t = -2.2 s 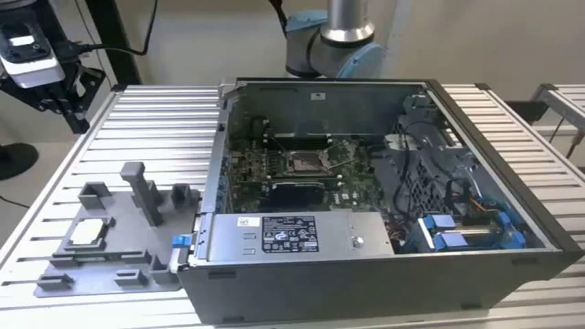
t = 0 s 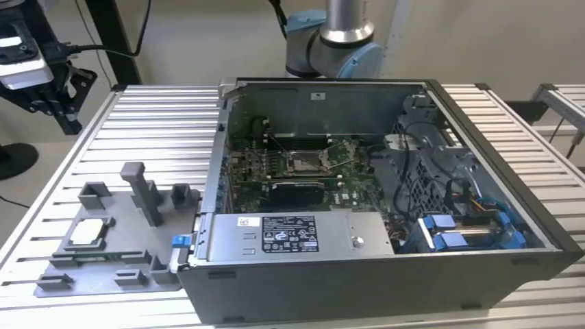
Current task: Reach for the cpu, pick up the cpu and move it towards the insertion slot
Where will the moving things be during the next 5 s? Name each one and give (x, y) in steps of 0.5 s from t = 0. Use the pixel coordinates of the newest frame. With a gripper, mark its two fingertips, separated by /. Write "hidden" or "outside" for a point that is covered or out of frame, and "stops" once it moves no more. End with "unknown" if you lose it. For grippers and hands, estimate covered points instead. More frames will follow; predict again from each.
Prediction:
gripper: (70, 130)/(70, 130) (64, 133)/(64, 133) (60, 136)/(60, 136) (60, 137)/(60, 137) (59, 138)/(59, 138) (58, 140)/(58, 140) (57, 142)/(57, 142) (55, 144)/(55, 144) (55, 144)/(55, 144) (55, 144)/(55, 144) (85, 137)/(15, 138)

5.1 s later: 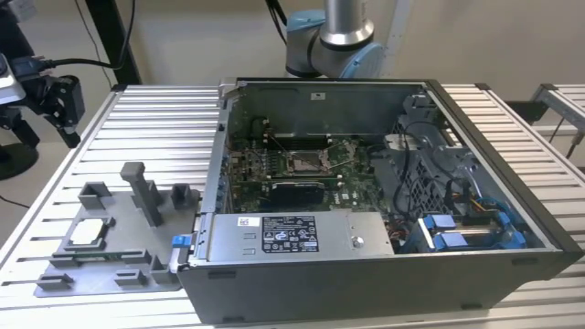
gripper: (85, 137)/(15, 138) (85, 137)/(15, 138) (85, 138)/(15, 139) (86, 140)/(17, 141) (87, 142)/(19, 143) (88, 144)/(20, 145) (89, 145)/(21, 146) stops

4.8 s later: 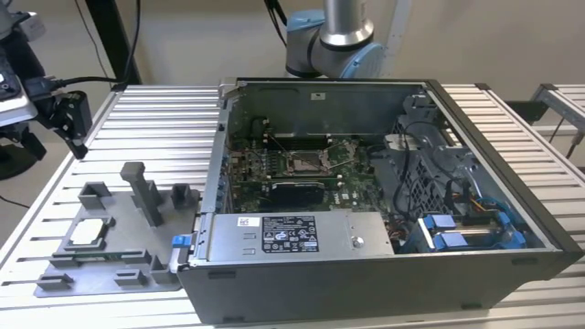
gripper: (91, 149)/(24, 150) (91, 150)/(24, 151) (92, 151)/(25, 152) (93, 152)/(27, 153) (93, 154)/(28, 155) (94, 155)/(29, 156) (95, 156)/(30, 158) (95, 157)/(30, 158) (96, 158)/(31, 160) stops

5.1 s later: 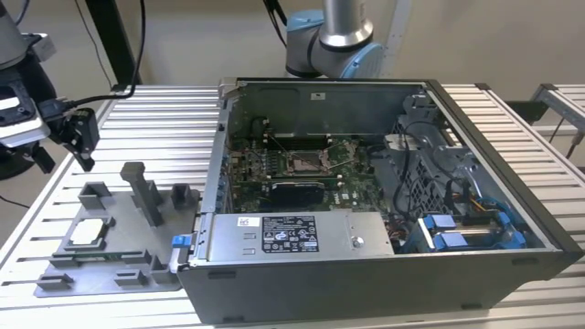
gripper: (97, 161)/(33, 163) (97, 162)/(34, 164) (98, 163)/(34, 165) (98, 164)/(35, 166) (98, 165)/(36, 167) (99, 167)/(36, 168) (98, 168)/(36, 170) (98, 171)/(35, 172) (97, 174)/(35, 176) stops

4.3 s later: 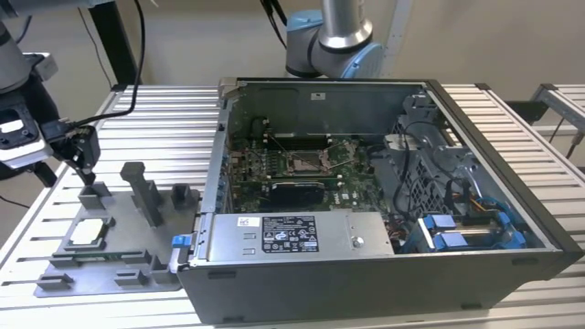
gripper: (98, 176)/(35, 177) (98, 177)/(35, 179) (98, 179)/(36, 181) (99, 180)/(37, 182) (99, 182)/(37, 184) (100, 183)/(38, 185) (100, 184)/(39, 186) (101, 184)/(39, 187) (101, 185)/(40, 188) (100, 188)/(39, 190) (100, 190)/(40, 192)

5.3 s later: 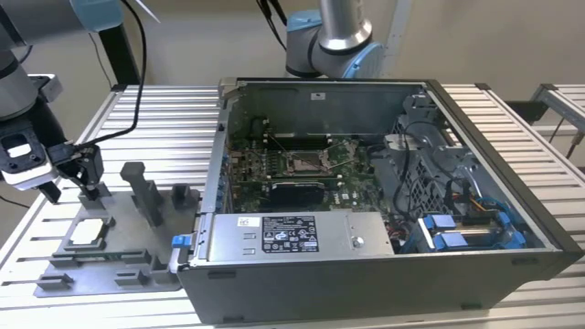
gripper: (100, 191)/(40, 193) (101, 192)/(40, 195) (101, 193)/(41, 196) (101, 195)/(41, 197) (101, 198)/(41, 201) (101, 203)/(41, 206) (101, 208)/(41, 211) (102, 211)/(43, 214) (104, 214)/(45, 216) (105, 216)/(47, 219) (106, 219)/(50, 221)

